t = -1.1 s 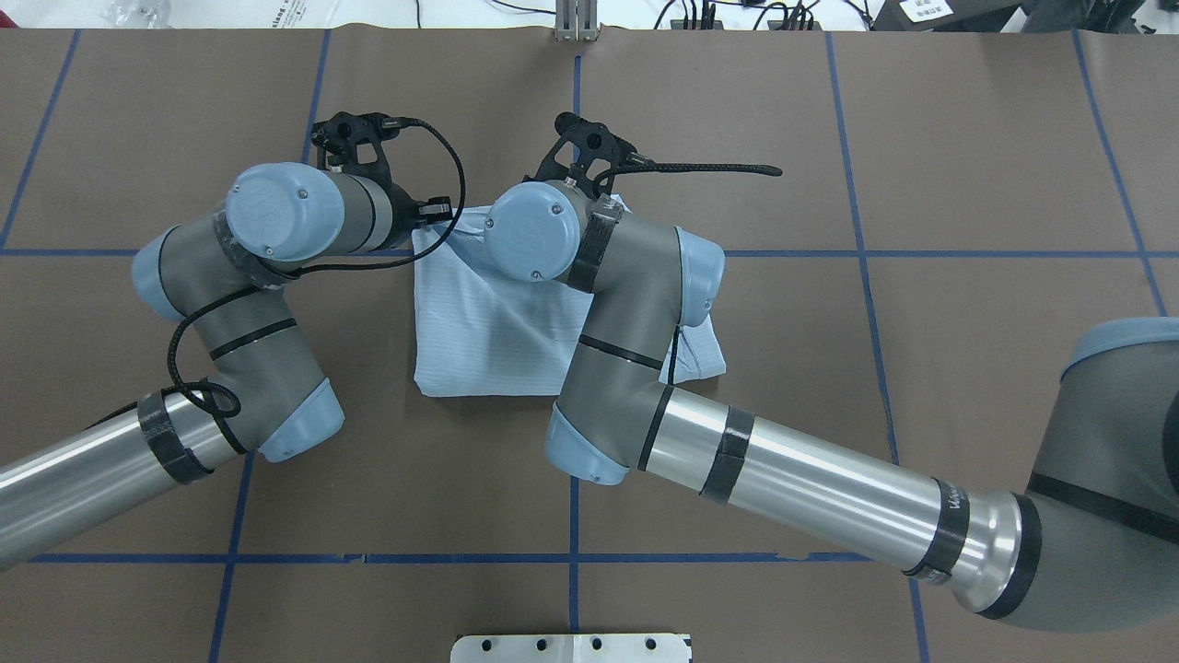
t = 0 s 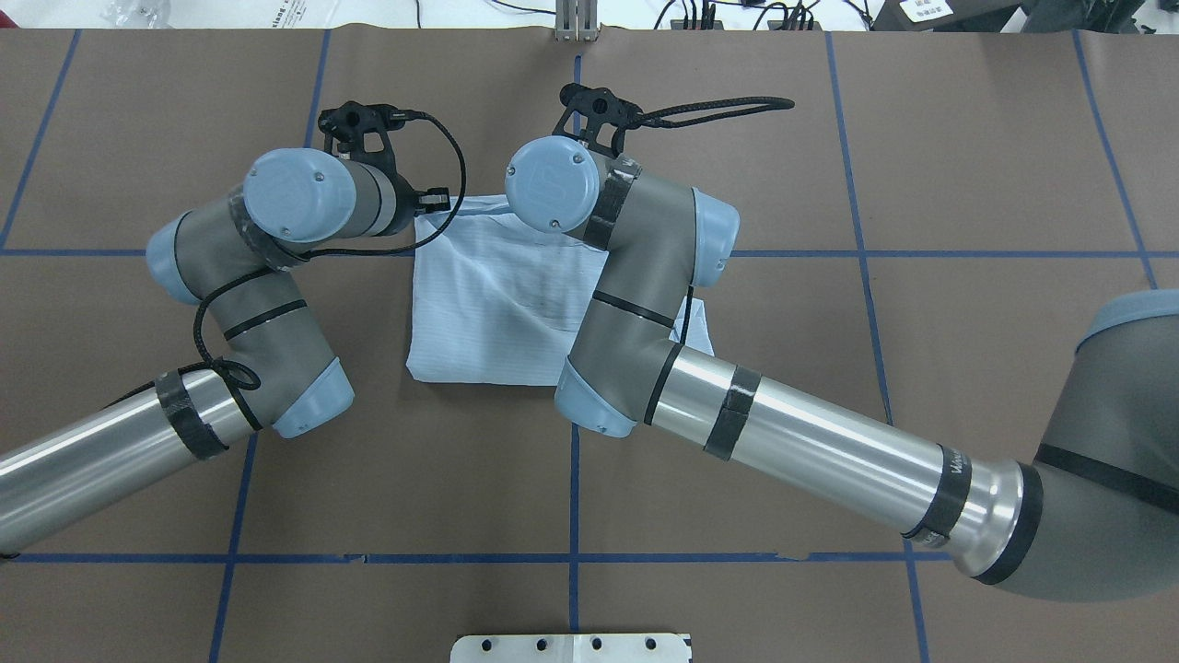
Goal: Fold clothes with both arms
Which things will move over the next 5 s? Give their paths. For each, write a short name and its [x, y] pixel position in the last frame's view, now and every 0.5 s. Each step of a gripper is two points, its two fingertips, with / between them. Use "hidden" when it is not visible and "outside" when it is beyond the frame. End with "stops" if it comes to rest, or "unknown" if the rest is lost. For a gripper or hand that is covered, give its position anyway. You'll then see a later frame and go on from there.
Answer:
robot's left gripper: [422, 206]/[426, 206] [388, 204]/[437, 208] [406, 288]/[469, 299] [389, 327]/[452, 342] [365, 352]/[429, 372] [367, 352]/[432, 374] [331, 299]/[403, 324] [170, 166]/[248, 204] outside outside outside
robot's right gripper: [587, 189]/[594, 191] [547, 165]/[599, 181] [547, 160]/[612, 180] [551, 161]/[615, 181] [558, 164]/[622, 184] [568, 173]/[634, 192] [632, 210]/[703, 227] [772, 174]/[850, 170] [1028, 142]/[1105, 119] outside outside

